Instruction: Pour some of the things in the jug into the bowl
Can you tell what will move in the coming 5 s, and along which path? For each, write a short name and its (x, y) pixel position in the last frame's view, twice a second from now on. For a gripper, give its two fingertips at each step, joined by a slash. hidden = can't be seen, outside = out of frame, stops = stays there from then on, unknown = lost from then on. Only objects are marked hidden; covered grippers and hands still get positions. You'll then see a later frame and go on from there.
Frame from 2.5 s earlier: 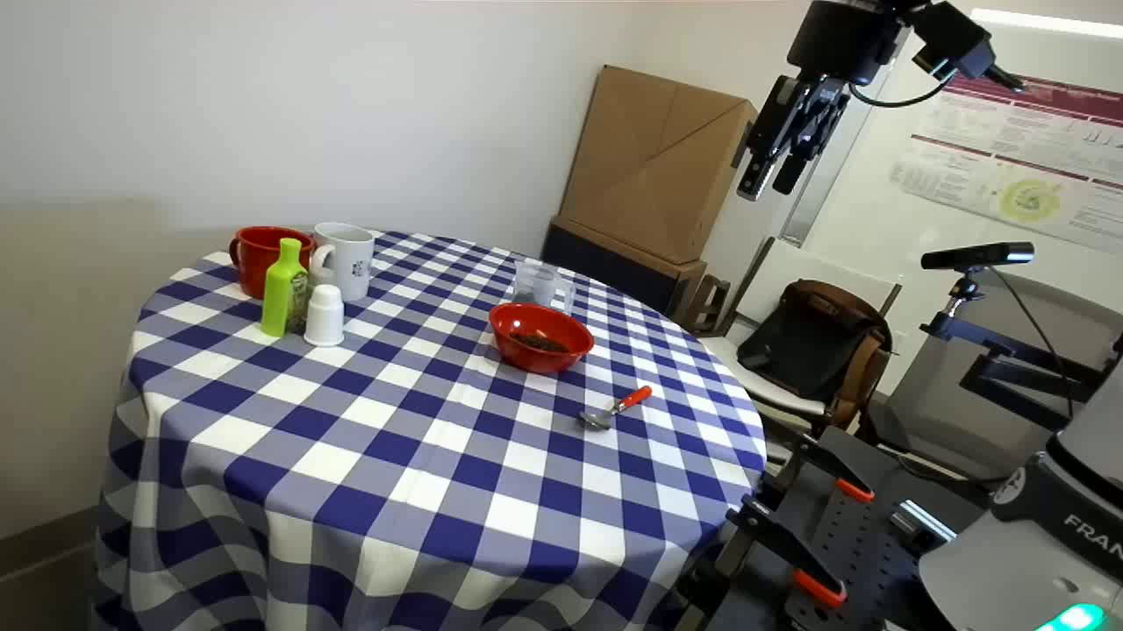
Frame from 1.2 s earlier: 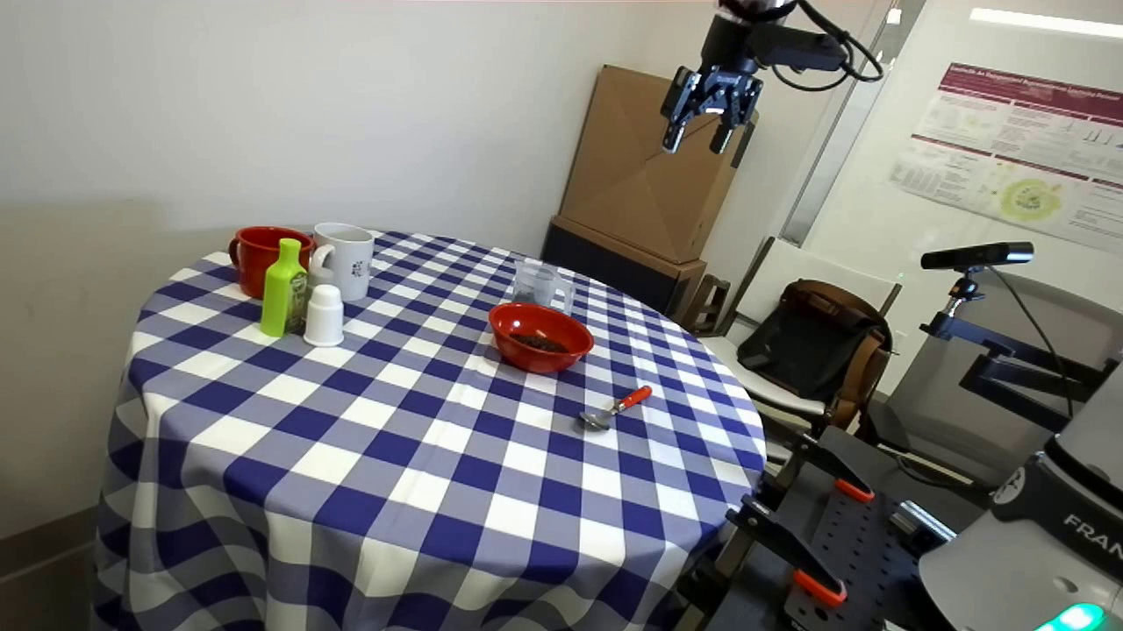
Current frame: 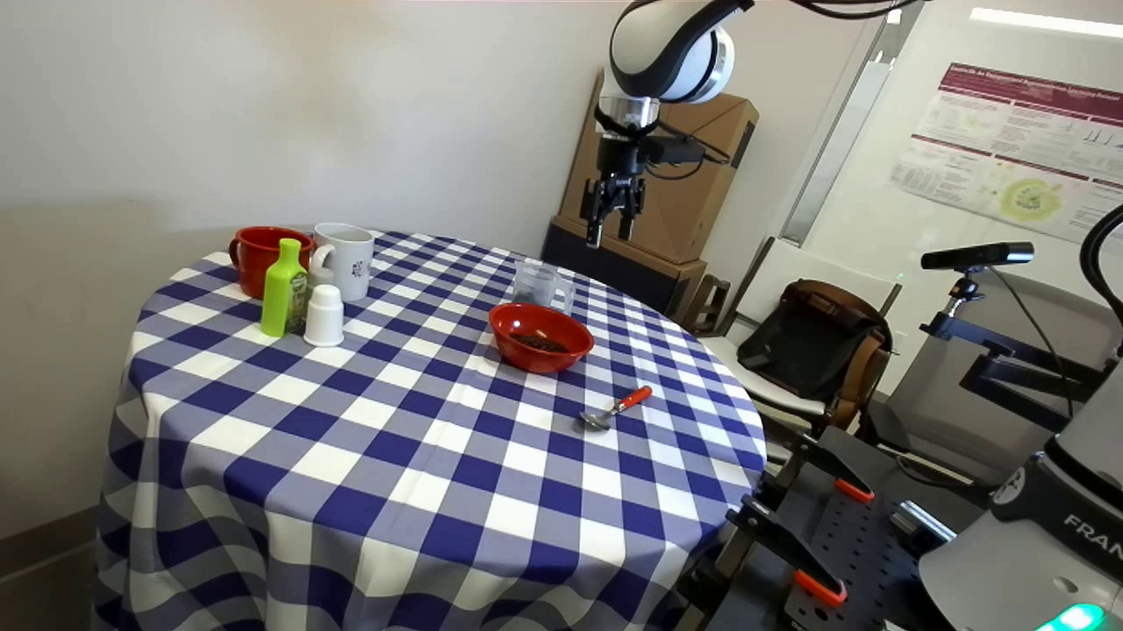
clear plastic measuring jug: (540, 289) (540, 289) (540, 289) (538, 289) (535, 287) (559, 292) (610, 288) (635, 276) (615, 265) (593, 253) (584, 253)
gripper: (623, 238)/(594, 246) (612, 260)/(584, 268) (588, 275)/(562, 285) (563, 288)/(545, 296) (561, 289)/(553, 293) (583, 292)/(576, 296) (640, 285)/(636, 291) (676, 267)/(675, 275) (639, 248)/(641, 259) (619, 228)/(623, 241) (607, 229)/(613, 243)

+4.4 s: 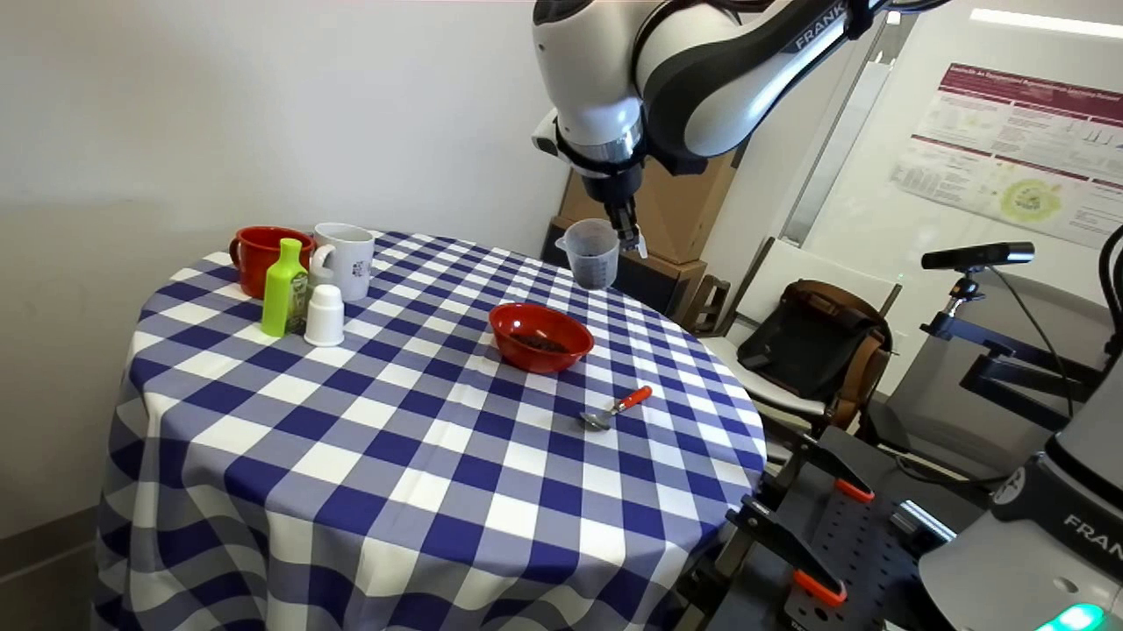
clear plastic measuring jug: (595, 254) (584, 250) (584, 266) hidden hidden hidden hidden (565, 242) stops
gripper: (622, 232)/(626, 245) (608, 225)/(614, 239) (605, 242)/(611, 256) (593, 237)/(600, 252) (574, 234)/(583, 248) (569, 232)/(579, 245) (575, 231)/(586, 243) (576, 230)/(589, 240) (573, 222)/(585, 232) stops

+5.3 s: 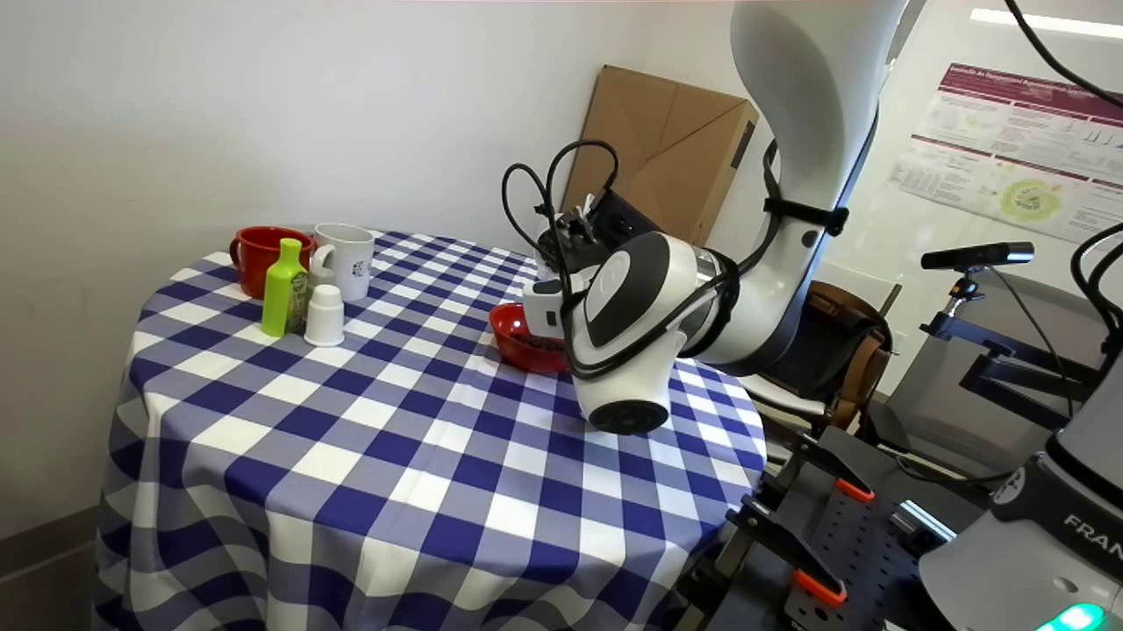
clear plastic measuring jug: (565, 233) (563, 229) (561, 224) (561, 222) (565, 221) hidden hidden hidden (646, 279) (635, 298) (633, 284)
gripper: (570, 211)/(583, 220) (565, 201)/(578, 210) (562, 193)/(574, 202) (562, 193)/(575, 202) (566, 191)/(578, 200) (584, 198)/(594, 210) (597, 214)/(605, 228) (621, 226)/(626, 241) (665, 242)/(665, 255) (666, 282)/(663, 292) (658, 278)/(652, 283)

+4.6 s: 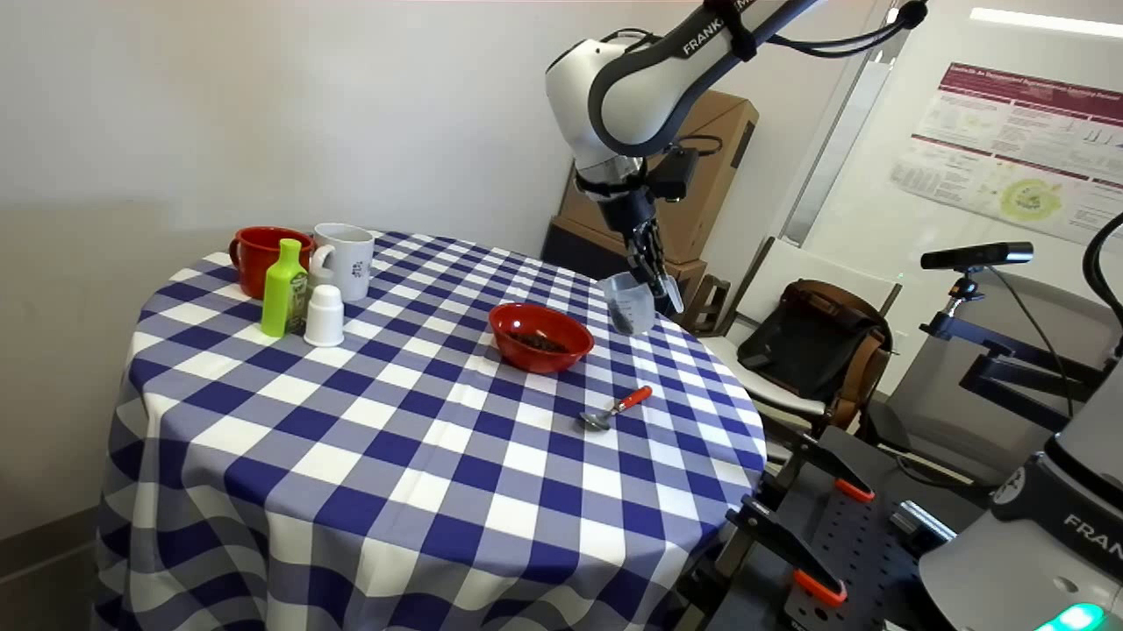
clear plastic measuring jug: (632, 303) (633, 280) (637, 267) (625, 286) (627, 295) (638, 293) (650, 291) (646, 319) (631, 328) stops
gripper: (663, 285)/(660, 294) (660, 273)/(653, 277) (667, 257)/(659, 261) (655, 281)/(650, 287) (663, 280)/(664, 287) (689, 263)/(693, 271) (679, 268)/(685, 275) (670, 306)/(675, 314) (653, 323)/(654, 324) (643, 312)/(651, 325) (648, 302)/(662, 328)

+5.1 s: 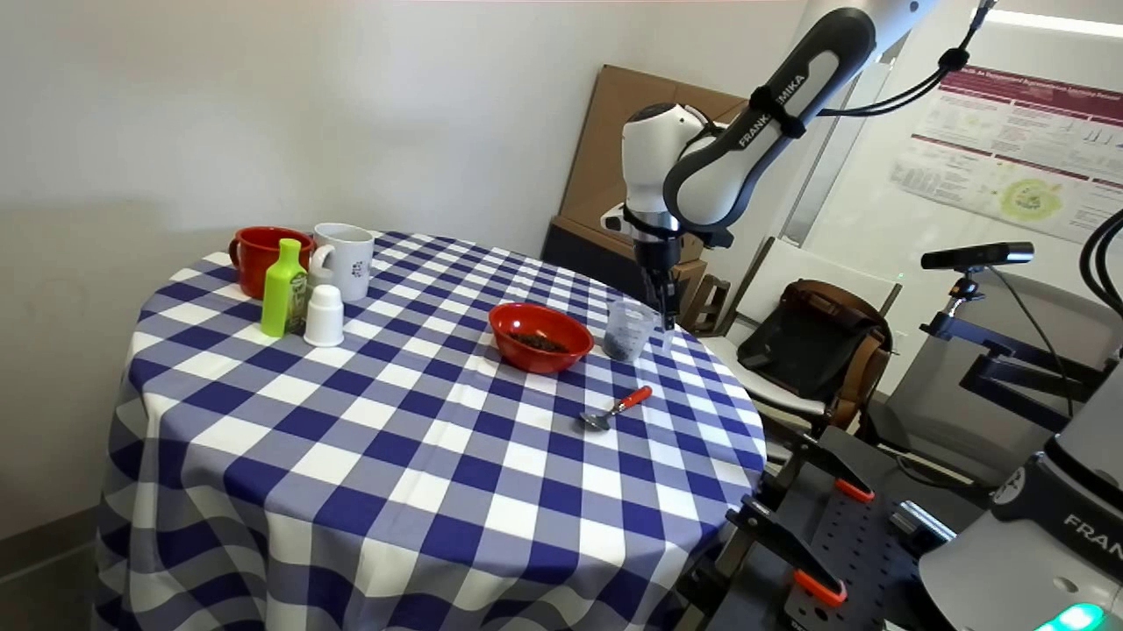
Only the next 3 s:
clear plastic measuring jug: (633, 331) (633, 331) (633, 331) (627, 329) (619, 326) (612, 320) (612, 319)
gripper: (652, 301)/(666, 328) (675, 294)/(682, 322) (687, 298)/(685, 325) (670, 299)/(665, 326) (657, 301)/(651, 328) (652, 290)/(644, 316) (651, 276)/(642, 301)

